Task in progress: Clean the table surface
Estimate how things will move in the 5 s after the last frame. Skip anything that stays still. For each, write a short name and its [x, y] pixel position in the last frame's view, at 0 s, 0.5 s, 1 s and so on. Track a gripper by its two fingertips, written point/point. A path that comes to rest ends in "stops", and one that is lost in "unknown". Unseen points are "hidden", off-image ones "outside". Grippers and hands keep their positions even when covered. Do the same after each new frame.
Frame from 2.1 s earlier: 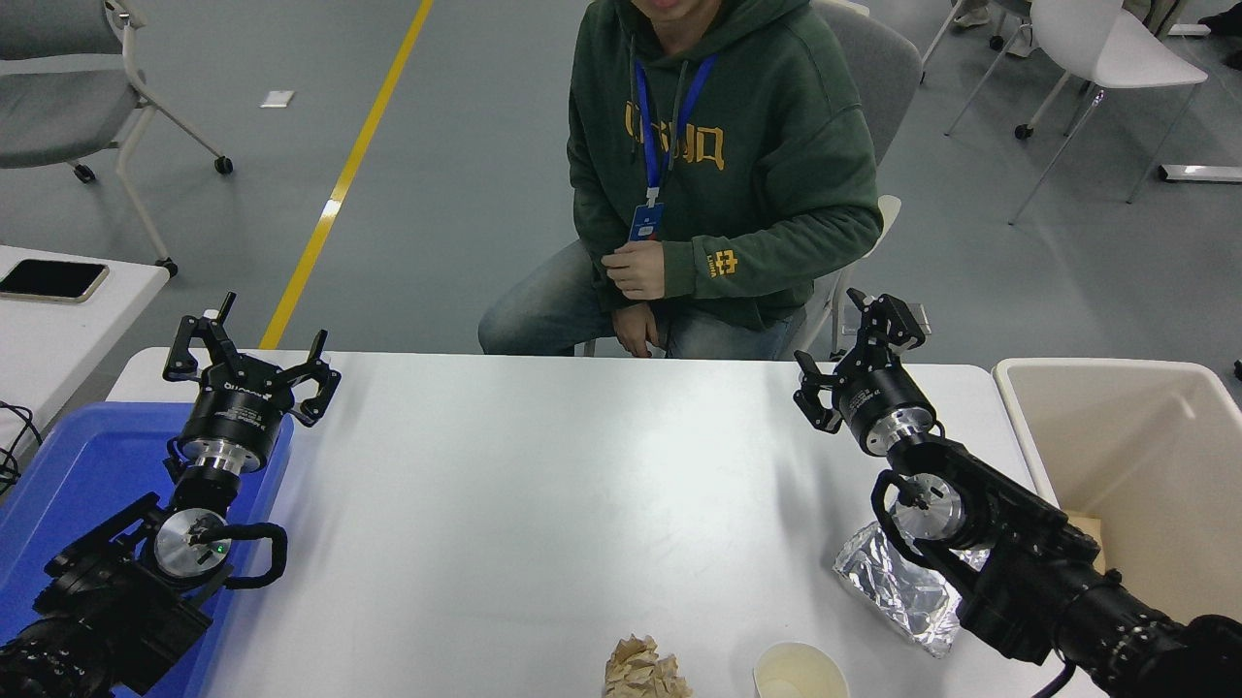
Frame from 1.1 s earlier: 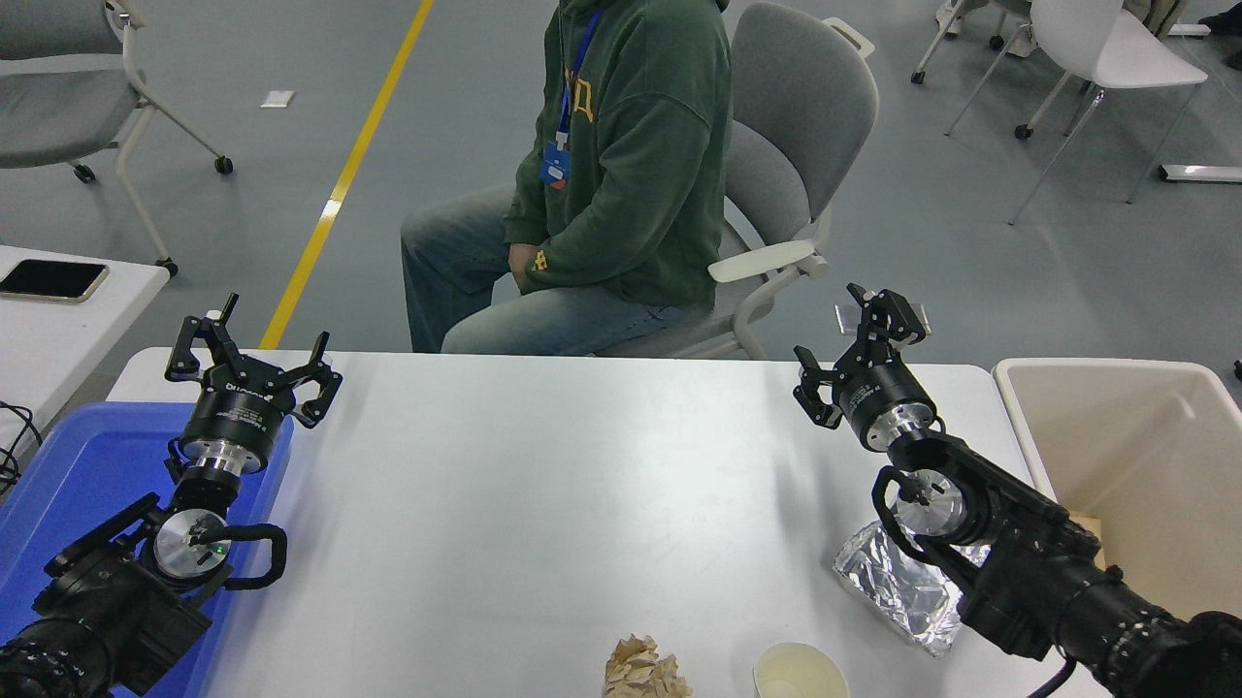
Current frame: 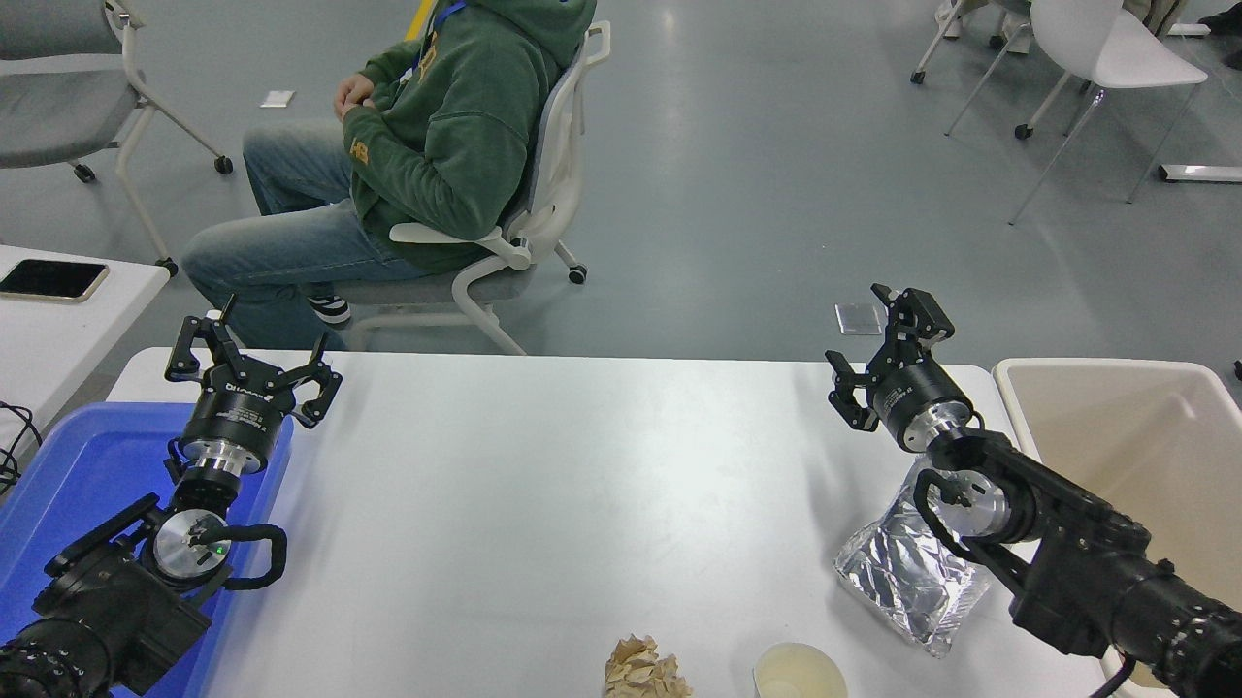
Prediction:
white paper cup: [800, 679] [800, 679] [800, 679] [800, 679] [800, 679] [800, 679] [800, 679] [800, 679] [800, 679] [809, 676] [833, 663]
robot's right gripper: [880, 279]/[835, 339] [867, 289]/[849, 356] [887, 415]/[911, 462] [930, 558]/[978, 555] [913, 653]/[965, 634] [884, 687]/[949, 684] [831, 689]/outside [781, 692]/outside [771, 681]/[822, 683] [806, 685]/[806, 685] [844, 681]/[844, 681]

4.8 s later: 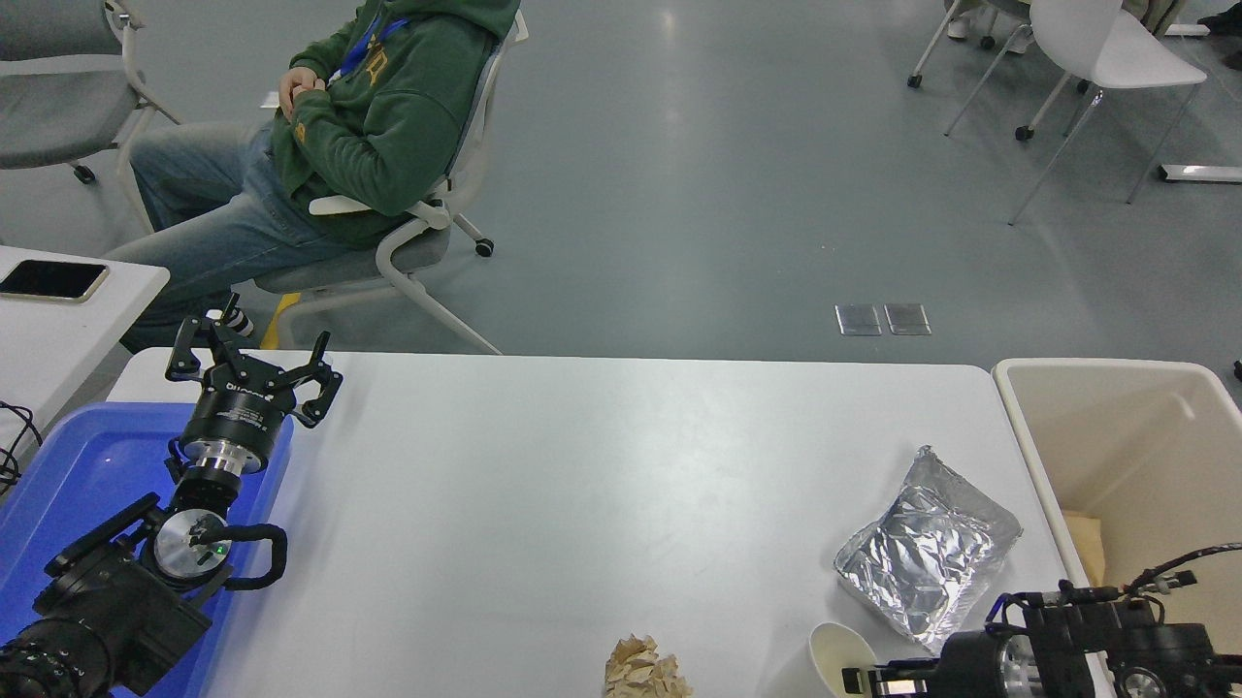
white paper cup: [823, 673] [847, 650] [897, 549] [951, 446] [975, 408] [1013, 356] [1070, 319] [1147, 317] [1183, 362] [1178, 410] [1178, 427]
robot's right gripper: [834, 681]/[834, 681] [855, 679]/[855, 679] [908, 544]/[908, 544] [969, 436]/[969, 436] [992, 407]/[992, 407] [1025, 358]/[1025, 358] [1098, 322]/[1098, 322] [1163, 324]/[1163, 324] [1208, 378]/[1208, 378] [1188, 424]/[1188, 424] [1179, 426]/[1196, 453]

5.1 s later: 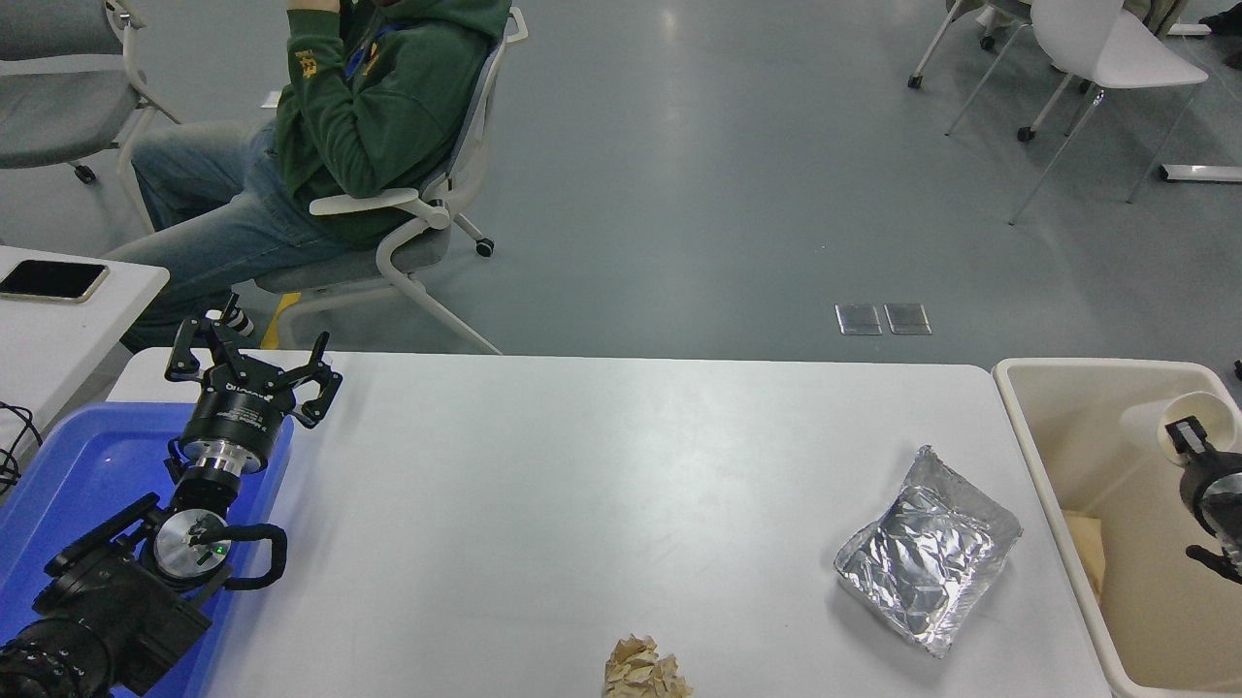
robot's right gripper: [1170, 411]/[1211, 475] [1194, 400]/[1225, 471] [1201, 388]/[1228, 460] [1181, 332]/[1188, 406] [1056, 264]/[1044, 336] [921, 261]/[887, 330] [843, 277]/[791, 340] [831, 290]/[778, 350] [834, 288]/[781, 347] [862, 283]/[818, 346] [875, 301]/[866, 365]

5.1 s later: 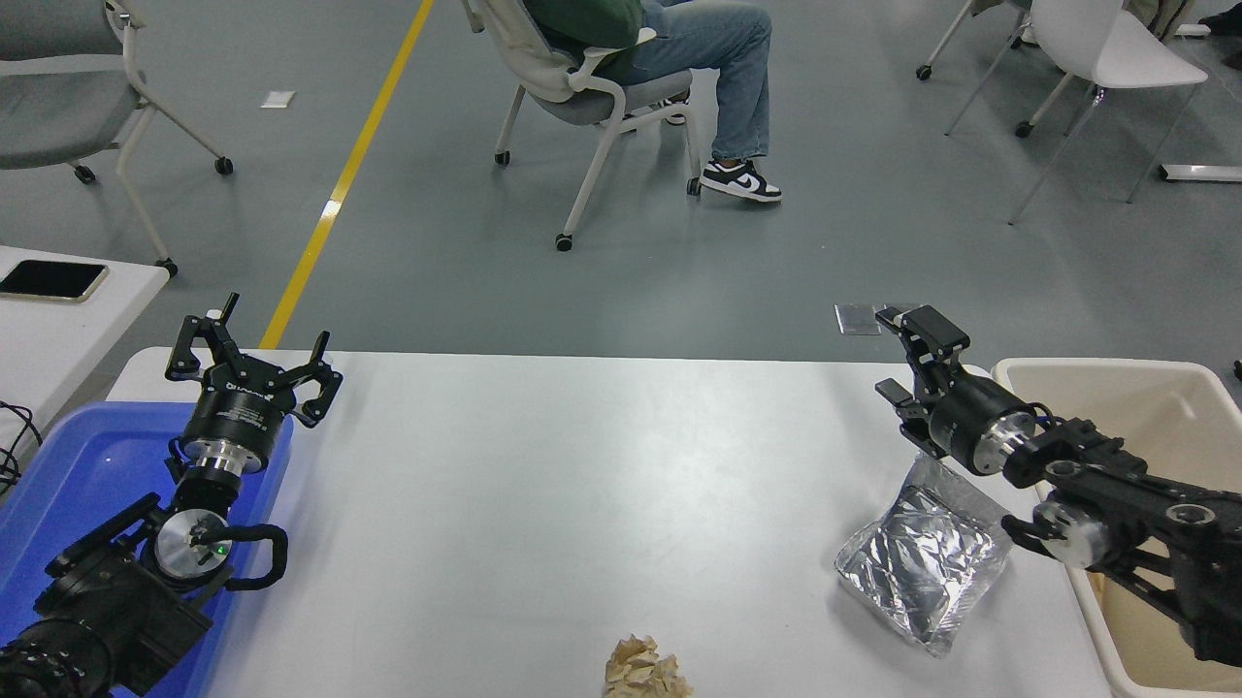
silver foil bag: [928, 553] [928, 553] [928, 553] [928, 553] [928, 553] [931, 556] [936, 563] [962, 538] [984, 430] [1024, 344] [1047, 319]
robot's right gripper: [881, 307]/[879, 370] [944, 367]/[976, 418] [1014, 493]/[1074, 536] [990, 542]/[1057, 584] [947, 568]/[1013, 606] [954, 595]/[954, 595] [958, 604]/[958, 604] [983, 582]/[983, 582] [1001, 473]/[1001, 473] [1036, 391]/[1036, 391] [1059, 367]/[1059, 367]

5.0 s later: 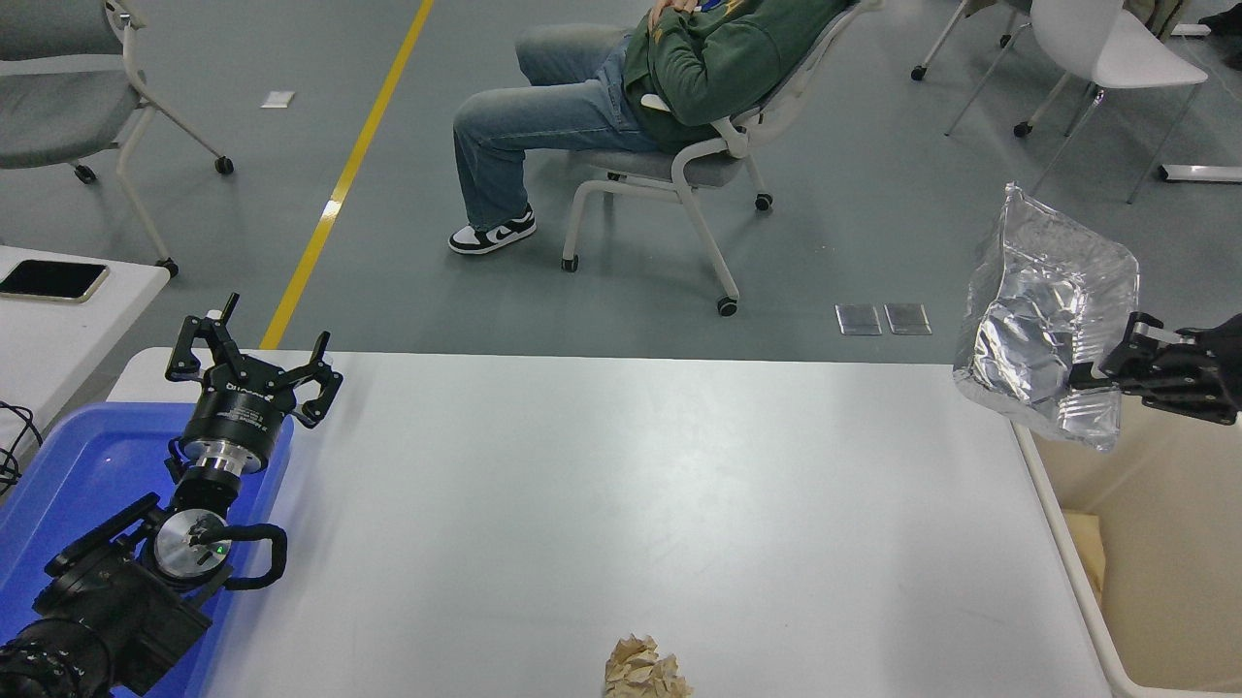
silver foil bag: [1048, 318] [1072, 327] [1143, 346] [1152, 400] [1148, 422] [1143, 430] [1137, 438] hidden hidden hidden hidden
robot's right gripper: [1059, 367]/[1059, 367] [1082, 374]/[1082, 374] [1170, 394]/[1170, 394] [1182, 446]/[1182, 446] [1179, 470]/[1179, 470] [1170, 470]/[1170, 470] [1151, 465]/[1180, 492] [1167, 437]/[1228, 499] [1180, 423]/[1235, 489] [1176, 386]/[1220, 454] [1054, 322]/[1066, 391]

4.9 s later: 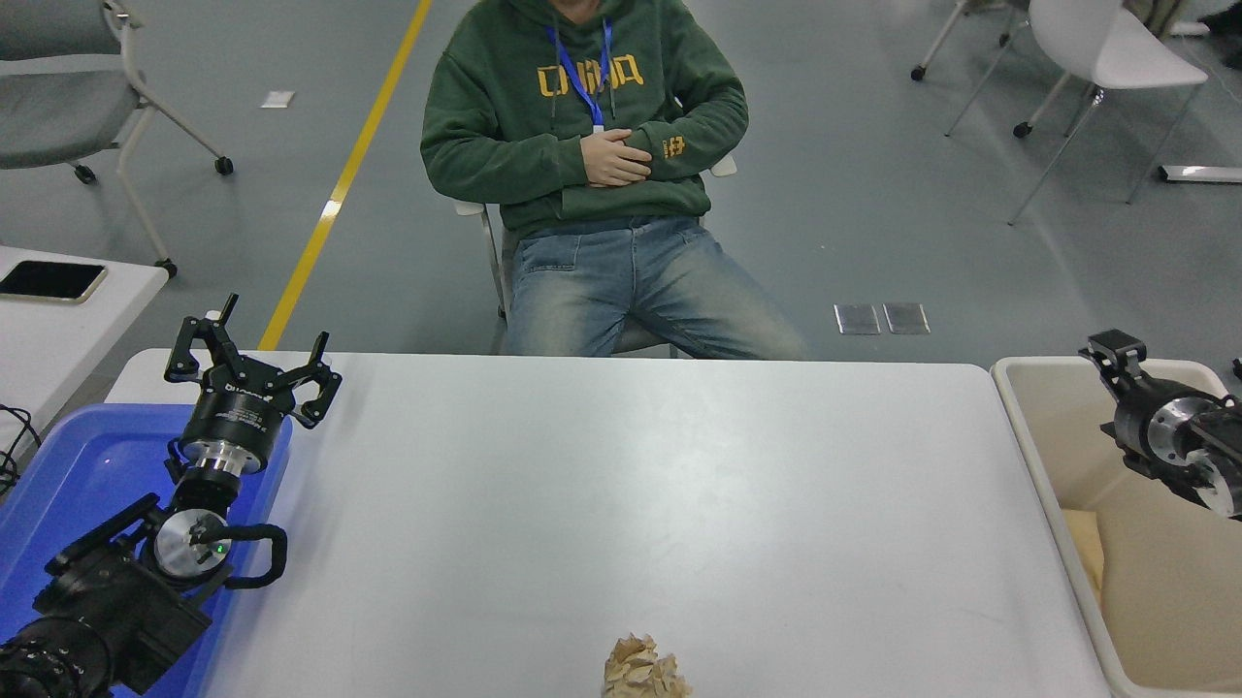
robot's right gripper: [1082, 339]/[1100, 407] [947, 280]/[945, 350] [837, 258]/[817, 326] [824, 257]/[780, 320] [843, 264]/[795, 324] [859, 267]/[821, 330] [821, 296]/[821, 356] [810, 419]/[845, 452] [794, 548]/[843, 569] [766, 652]/[827, 670] [711, 695]/outside

